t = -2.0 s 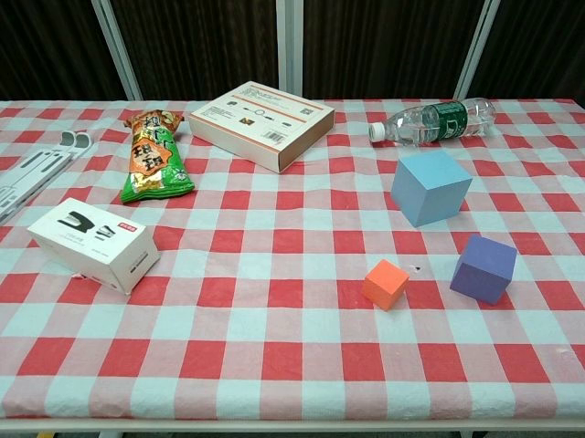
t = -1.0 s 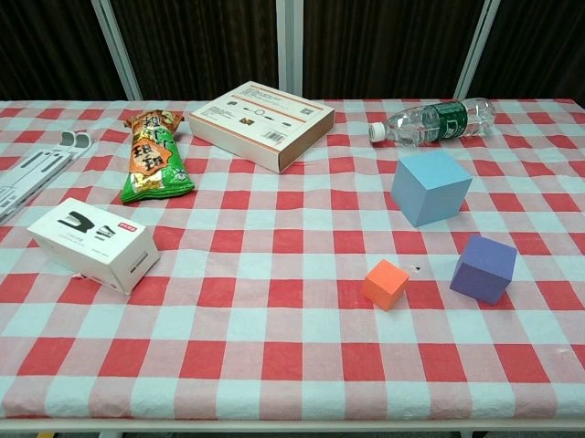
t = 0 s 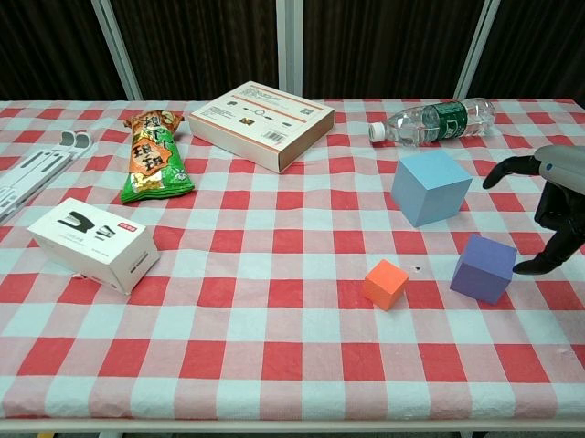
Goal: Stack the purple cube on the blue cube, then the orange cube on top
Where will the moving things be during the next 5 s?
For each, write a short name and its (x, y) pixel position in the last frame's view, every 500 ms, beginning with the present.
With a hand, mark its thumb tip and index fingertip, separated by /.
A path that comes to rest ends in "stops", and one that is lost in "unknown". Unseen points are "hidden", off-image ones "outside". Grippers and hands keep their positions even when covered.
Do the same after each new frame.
purple cube: (484, 269) (484, 269) (484, 269) (483, 270) (483, 270) (487, 268) (492, 265) (494, 265) (494, 265) (493, 252) (491, 151)
silver and black robot hand: (515, 269)/(485, 186) (508, 280)/(479, 193) (510, 286)/(478, 197) (510, 291)/(474, 202) (495, 295)/(460, 207) (499, 288)/(466, 201) (514, 278)/(480, 195) (512, 287)/(484, 227) (497, 280)/(481, 235) (498, 265)/(484, 222) (497, 161)/(483, 120)

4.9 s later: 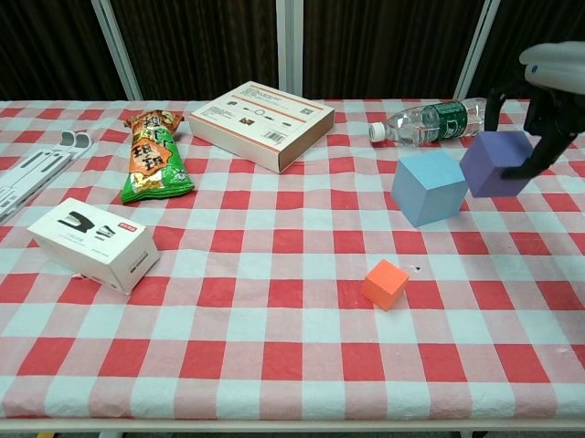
purple cube: (497, 164) (477, 124) (464, 136) (446, 148) stops
silver and black robot hand: (503, 175)/(490, 132) (484, 131)/(466, 95) (473, 142)/(451, 110) (456, 154)/(433, 121) (458, 156)/(429, 121) (457, 153)/(422, 113) (456, 153)/(409, 108) (455, 196)/(395, 154) (436, 260)/(380, 223) (425, 285)/(373, 251) (420, 296)/(374, 266)

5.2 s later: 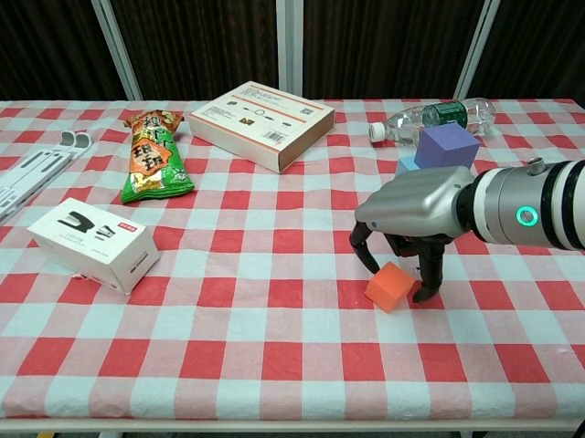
orange cube: (389, 287) (390, 287) (388, 262) (410, 147) (447, 62) (482, 85) (481, 105) (472, 116) (467, 122) (464, 123) (461, 125)
silver and black robot hand: (416, 299)/(378, 273) (409, 296)/(381, 272) (409, 270)/(381, 245) (429, 156)/(403, 126) (466, 71)/(440, 37) (501, 93)/(476, 63) (500, 112)/(475, 85) (490, 123)/(465, 95) (485, 129)/(462, 102) (480, 129)/(458, 102) (479, 131)/(454, 105)

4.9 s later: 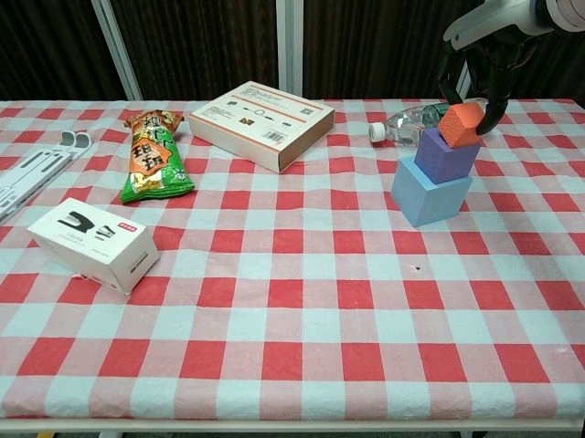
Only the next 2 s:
silver and black robot hand: (479, 131)/(456, 105) (481, 129)/(443, 103) (478, 111)/(441, 87) (505, 52)/(468, 20) outside

